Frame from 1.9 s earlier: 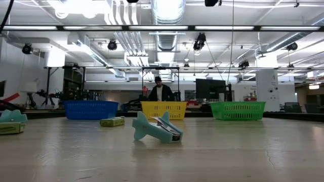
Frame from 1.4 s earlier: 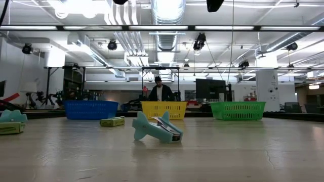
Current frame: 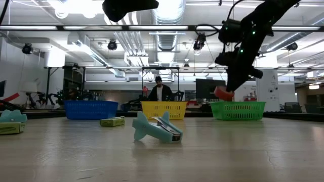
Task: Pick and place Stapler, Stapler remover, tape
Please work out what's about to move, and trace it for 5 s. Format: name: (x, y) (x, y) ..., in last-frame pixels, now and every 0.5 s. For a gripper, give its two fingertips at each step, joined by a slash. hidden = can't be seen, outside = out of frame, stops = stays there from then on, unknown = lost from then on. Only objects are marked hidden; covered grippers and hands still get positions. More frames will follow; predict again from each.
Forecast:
teal staple remover: (157, 128) (157, 128) (157, 128) (157, 128) (157, 128) (157, 128) (157, 128) (157, 128) (157, 128) (157, 128) (163, 113)
robot's left gripper: (154, 2)/outside (154, 2)/outside (154, 2)/outside (149, 25)/(146, 9) (144, 79)/(133, 75) (153, 97)/(134, 102) (150, 102)/(138, 106) (148, 104)/(140, 107) (146, 111)/(138, 115) (147, 114)/(141, 117) (152, 107)/(152, 107)
robot's right gripper: (228, 91)/(230, 92) (228, 99)/(230, 100) (228, 97)/(234, 96) (224, 86)/(229, 86) (220, 56)/(224, 60) (222, 50)/(225, 53) stops

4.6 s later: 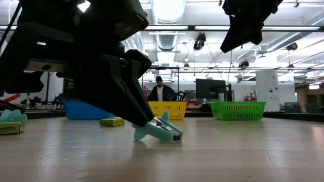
teal staple remover: (157, 128) (165, 109) (168, 68) (158, 77) (129, 84) (99, 90) hidden hidden hidden hidden hidden
robot's left gripper: (146, 114)/(142, 116) (156, 95)/(156, 95) (161, 59)/(161, 59) (159, 70)/(159, 70) (134, 78)/(134, 78) (95, 79)/(96, 79) (92, 90)/(92, 90) (94, 90)/(95, 91) (94, 91)/(98, 92) (73, 85)/(77, 82) (26, 94)/(29, 92)
robot's right gripper: (222, 50)/(224, 52) (222, 50)/(224, 52) (224, 51)/(225, 52) (224, 55)/(225, 56) (225, 58)/(226, 60) (222, 55)/(223, 57) (222, 55)/(223, 57) stops

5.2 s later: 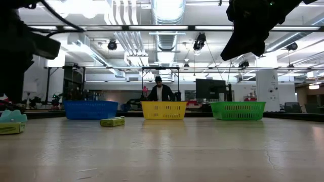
teal staple remover: (11, 119) (11, 119) (13, 119) (13, 119) (15, 120) (16, 120) (17, 120) (25, 118) (58, 106) (89, 85) (92, 95)
robot's left gripper: (16, 100)/(18, 100) (3, 114)/(4, 114) (11, 113)/(11, 113) (18, 111)/(18, 111) (27, 109)/(27, 109) (27, 109)/(27, 109) (25, 114)/(25, 114) (30, 113)/(30, 113) (68, 89)/(68, 89) (89, 72)/(89, 72) (94, 82)/(95, 83)

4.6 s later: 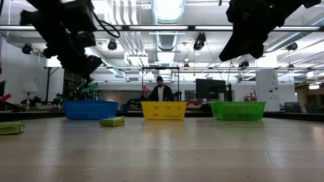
teal staple remover: (89, 87) (93, 97) hidden hidden hidden hidden hidden hidden hidden hidden hidden
yellow-green staple box: (112, 121) (112, 121) (112, 121) (112, 121) (112, 121) (112, 121) (112, 121) (119, 116) (138, 101) (156, 87) hidden
robot's left gripper: (89, 75)/(89, 75) (93, 84)/(94, 84) (95, 91)/(96, 91) (103, 88)/(108, 88) (116, 78)/(122, 71) (114, 105)/(124, 101) (108, 116)/(120, 113) (110, 123)/(119, 123) (132, 105)/(137, 106) (152, 84)/(157, 84) (154, 86)/(158, 85)
robot's right gripper: (221, 59)/(222, 60) (220, 59)/(221, 60) (220, 60)/(221, 61) (220, 60)/(221, 61) (220, 60)/(221, 61) (221, 60)/(221, 62) (224, 66)/(225, 67) stops

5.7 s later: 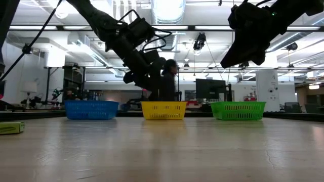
yellow-green staple box: (11, 128) (11, 128) (11, 128) (10, 125) (10, 122) (12, 123) (83, 90) (152, 106) (150, 119) stops
robot's left gripper: (155, 88)/(162, 86) (139, 70)/(143, 64) (75, 53)/(61, 40) (11, 101)/outside (8, 128)/outside (0, 143)/outside (92, 91)/(92, 91) (153, 55)/(155, 54) (156, 70)/(157, 68) (145, 87)/(151, 83) (140, 105)/(146, 109)

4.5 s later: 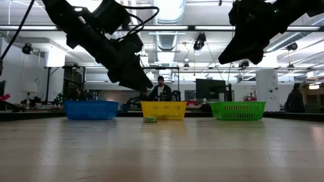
yellow-green staple box: (150, 119) (150, 119) (150, 119) (152, 115) (157, 108) (161, 107) (165, 106) hidden hidden hidden hidden
robot's left gripper: (145, 87)/(151, 83) (140, 105)/(146, 109) (147, 115)/(153, 120) (147, 117)/(151, 120) (157, 86)/(162, 85) (155, 84)/(163, 81) (156, 86)/(165, 82) (161, 85)/(169, 78) (173, 50)/(173, 49) (125, 44)/(124, 43) (93, 37)/(92, 36)
robot's right gripper: (220, 61)/(220, 63) (220, 61)/(220, 63) (220, 63)/(220, 64) (221, 64)/(221, 66) (221, 64)/(221, 66) (219, 63)/(220, 64) (220, 64)/(220, 66) (222, 67)/(222, 69) (216, 48)/(216, 48) (244, 44)/(244, 44) (254, 47)/(254, 47)

